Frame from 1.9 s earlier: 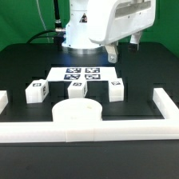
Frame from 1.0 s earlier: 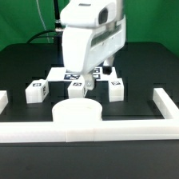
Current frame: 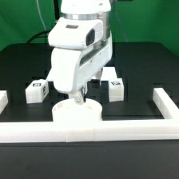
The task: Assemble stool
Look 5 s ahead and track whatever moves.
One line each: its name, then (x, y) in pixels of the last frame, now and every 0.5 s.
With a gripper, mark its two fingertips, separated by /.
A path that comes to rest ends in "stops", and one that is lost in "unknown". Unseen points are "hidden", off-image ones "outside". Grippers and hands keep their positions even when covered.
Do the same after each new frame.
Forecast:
round white stool seat: (77, 112) (77, 112) (77, 111) (81, 111) (86, 110) (100, 110) (126, 108) (133, 108) (133, 109) stops
gripper: (81, 102)/(94, 89) (78, 113)/(90, 98) (81, 112)/(88, 103) (82, 111)/(88, 103) (82, 111)/(88, 103) (108, 110)/(112, 102) (144, 109)/(146, 102) (150, 106)/(153, 100) (146, 109)/(152, 98) (130, 95)/(141, 81) (120, 89)/(131, 76)

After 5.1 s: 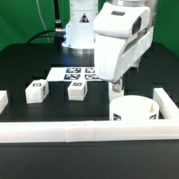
white stool leg with tags: (116, 89) (116, 89) (116, 89) (116, 89) (116, 89) (116, 89) (116, 89) (116, 88) (118, 80) (121, 74) (123, 67)
gripper: (120, 89)/(131, 76) (111, 90)/(131, 80) (110, 89)/(136, 81) (101, 88)/(130, 85) (101, 85)/(129, 83) (100, 85)/(128, 83) (101, 85)/(127, 83) (107, 90)/(122, 89) (109, 84)/(122, 83) (112, 71)/(126, 69) (115, 70)/(129, 68)

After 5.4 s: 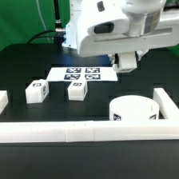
white stool leg with tags: (126, 62) (130, 62) (133, 64) (134, 70) (140, 78) (142, 84) (141, 90) (139, 91) (139, 87) (141, 82) (142, 86)
gripper: (118, 62)/(132, 60) (119, 62)/(135, 60) (124, 62)/(140, 60) (123, 66)/(140, 63) (132, 79)/(149, 74) (132, 81)/(149, 76) (134, 88)/(151, 82) (128, 89)/(145, 85) (129, 88)/(146, 84) (131, 80)/(148, 76) (132, 84)/(148, 80)

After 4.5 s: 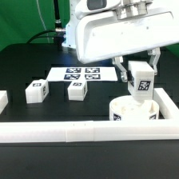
round white stool seat: (134, 110) (134, 110) (132, 108) (129, 109) stops
white stool leg with tags: (141, 82) (142, 86) (142, 92) (134, 93) (131, 93) stops
gripper: (131, 80)/(148, 76) (132, 84)/(148, 80) (132, 90)/(148, 86) (128, 91)/(144, 87) (119, 93)/(151, 85) (116, 84)/(150, 76) (117, 86)/(151, 77) (121, 85)/(153, 74) (122, 86)/(151, 74) (127, 88)/(145, 74) (134, 91)/(137, 77)

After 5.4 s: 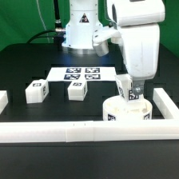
round white stool seat: (128, 110) (128, 110) (128, 110) (129, 110) (131, 110) (134, 110) (138, 110) (142, 111) stops
white stool leg with tags: (131, 93) (131, 93) (129, 93) (131, 93) (134, 93) (138, 93) (146, 93) (153, 93) (157, 93) (159, 94) (159, 94)
gripper: (137, 91)/(131, 78) (137, 91)/(127, 79) (133, 88)/(131, 81) (129, 88)/(137, 82) (128, 88)/(142, 83) (130, 86)/(147, 83) (135, 86)/(153, 84) (146, 84)/(162, 84) (148, 83)/(162, 85) (143, 78)/(169, 80) (139, 78)/(174, 76)

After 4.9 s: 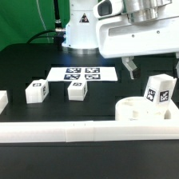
gripper: (140, 78)/(174, 77) (140, 79)/(176, 73) (140, 82)/(171, 73) (148, 82)/(169, 71) (152, 83)/(160, 72) (166, 82)/(158, 75) (168, 84)/(152, 76) (165, 81)/(150, 74) (164, 78)/(157, 70) (159, 86)/(152, 76) (159, 87)/(154, 80)

